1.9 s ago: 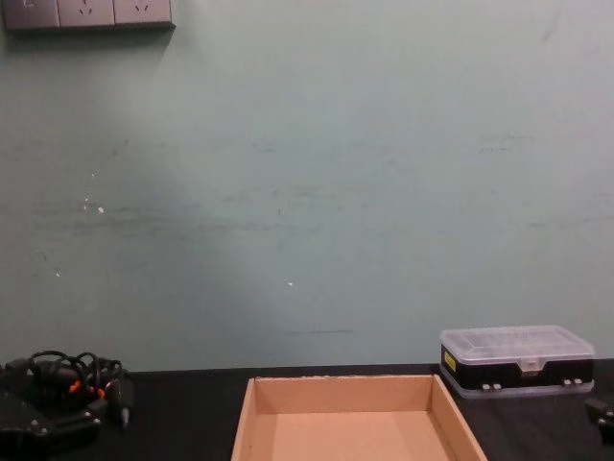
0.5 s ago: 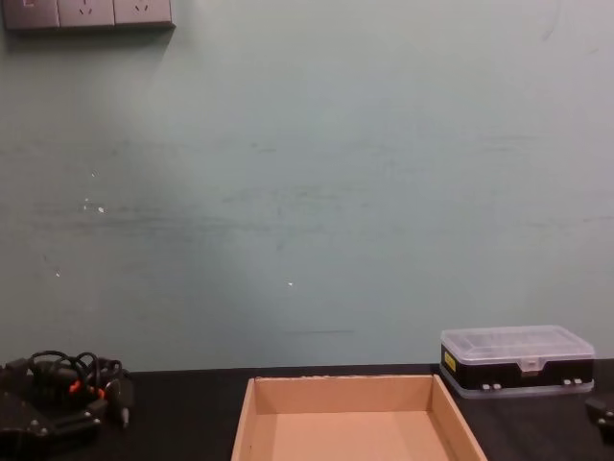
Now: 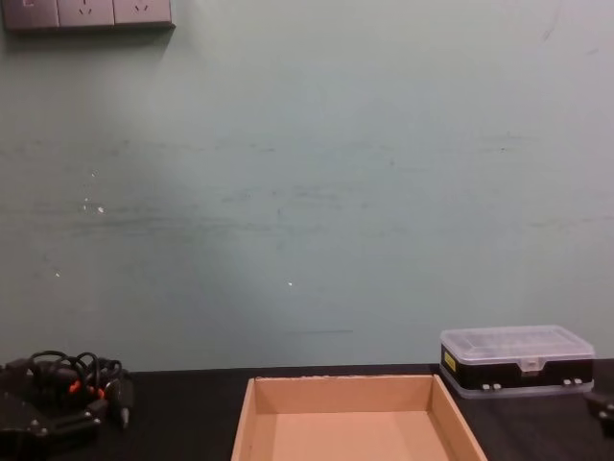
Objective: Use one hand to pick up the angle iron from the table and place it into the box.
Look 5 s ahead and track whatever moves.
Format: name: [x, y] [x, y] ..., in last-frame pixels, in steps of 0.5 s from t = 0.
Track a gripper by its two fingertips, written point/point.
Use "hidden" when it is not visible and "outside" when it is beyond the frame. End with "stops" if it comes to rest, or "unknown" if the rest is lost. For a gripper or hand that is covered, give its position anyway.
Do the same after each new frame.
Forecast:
silver metal angle bracket: hidden hidden hidden hidden hidden hidden hidden hidden hidden [589, 459] [523, 392]
robot's right gripper: [595, 402]/outside outside outside outside outside outside outside outside outside outside [519, 397]/[541, 375]

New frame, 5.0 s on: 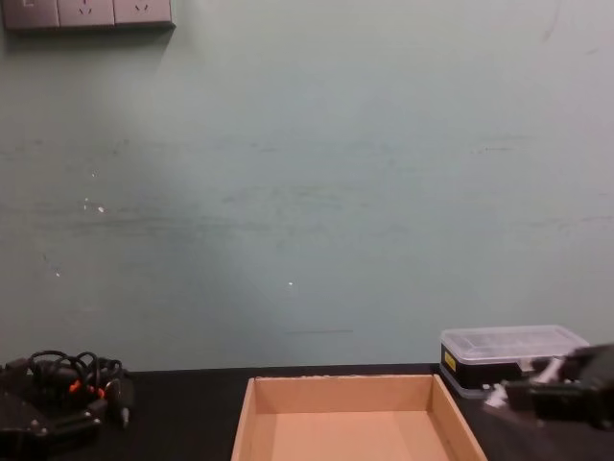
silver metal angle bracket: [523, 392] [446, 367] [419, 384] [397, 401] [397, 413] [398, 424] [399, 426] stops
robot's right gripper: [519, 397]/[541, 375] [434, 365]/[455, 348] [395, 376]/[416, 361] [380, 400]/[401, 385] [381, 410]/[403, 394] [383, 420]/[405, 406] [383, 422]/[406, 407] [373, 429]/[414, 402] [374, 416]/[422, 383] [377, 405]/[427, 365] [442, 459]/[484, 401]

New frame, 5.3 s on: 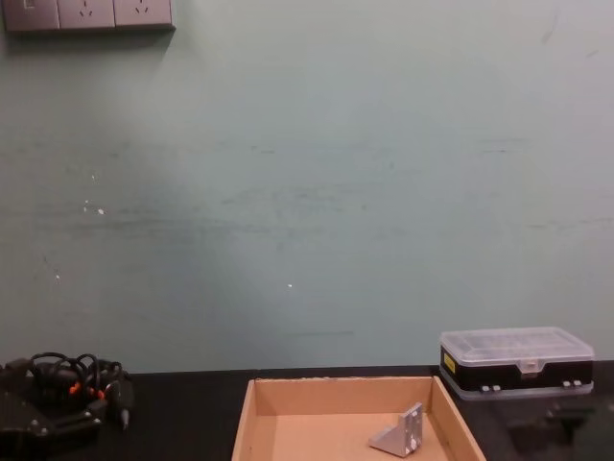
robot's right gripper: outside/[514, 436] outside outside outside outside outside outside outside outside outside [431, 375]/[436, 370]

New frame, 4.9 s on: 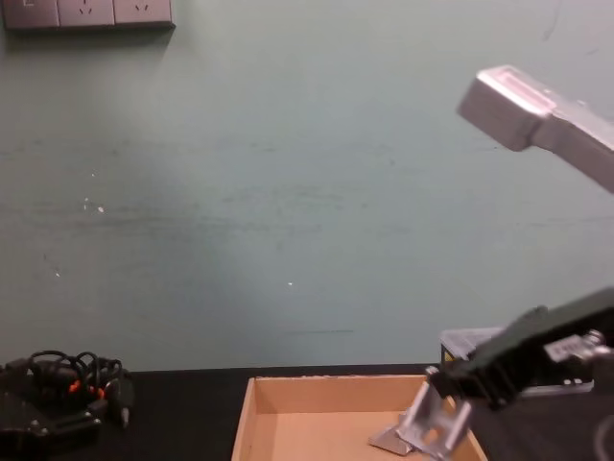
silver metal angle bracket: [436, 418] [401, 407] [387, 424] [381, 435] [383, 449] stops
robot's right gripper: [442, 384]/[446, 379] [407, 376]/[411, 372] [390, 395]/[394, 391] [384, 404]/[388, 400] [377, 407]/[390, 396] [364, 419]/[401, 387] [356, 416]/[407, 370] [355, 401]/[407, 352] [359, 455]/[411, 393] outside outside

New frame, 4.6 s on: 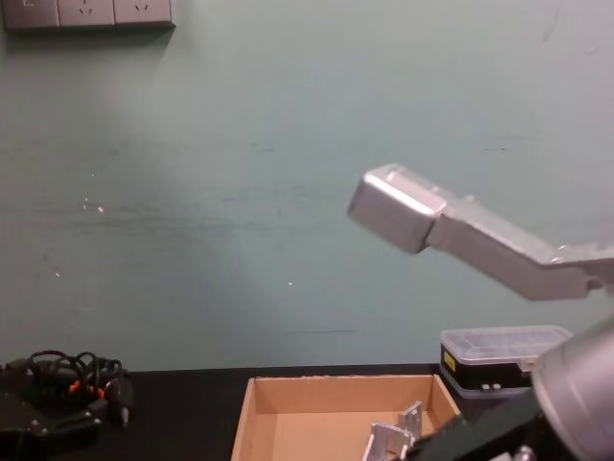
silver metal angle bracket: hidden hidden hidden hidden hidden hidden hidden [325, 418] [313, 421] [306, 428] [308, 437]
robot's right gripper: outside outside outside outside outside outside outside [342, 420]/[346, 415] [320, 384]/[324, 380] [309, 404]/[313, 400] [313, 416]/[317, 412]

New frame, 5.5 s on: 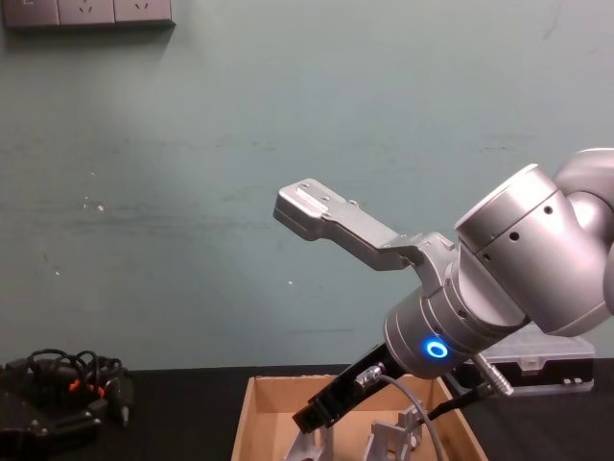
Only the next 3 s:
robot's right gripper: [303, 422]/[321, 406] [290, 434]/[331, 397] [294, 410]/[348, 363] [317, 369]/[378, 317] [345, 373]/[412, 321] [355, 380]/[425, 329] [354, 379]/[423, 328]

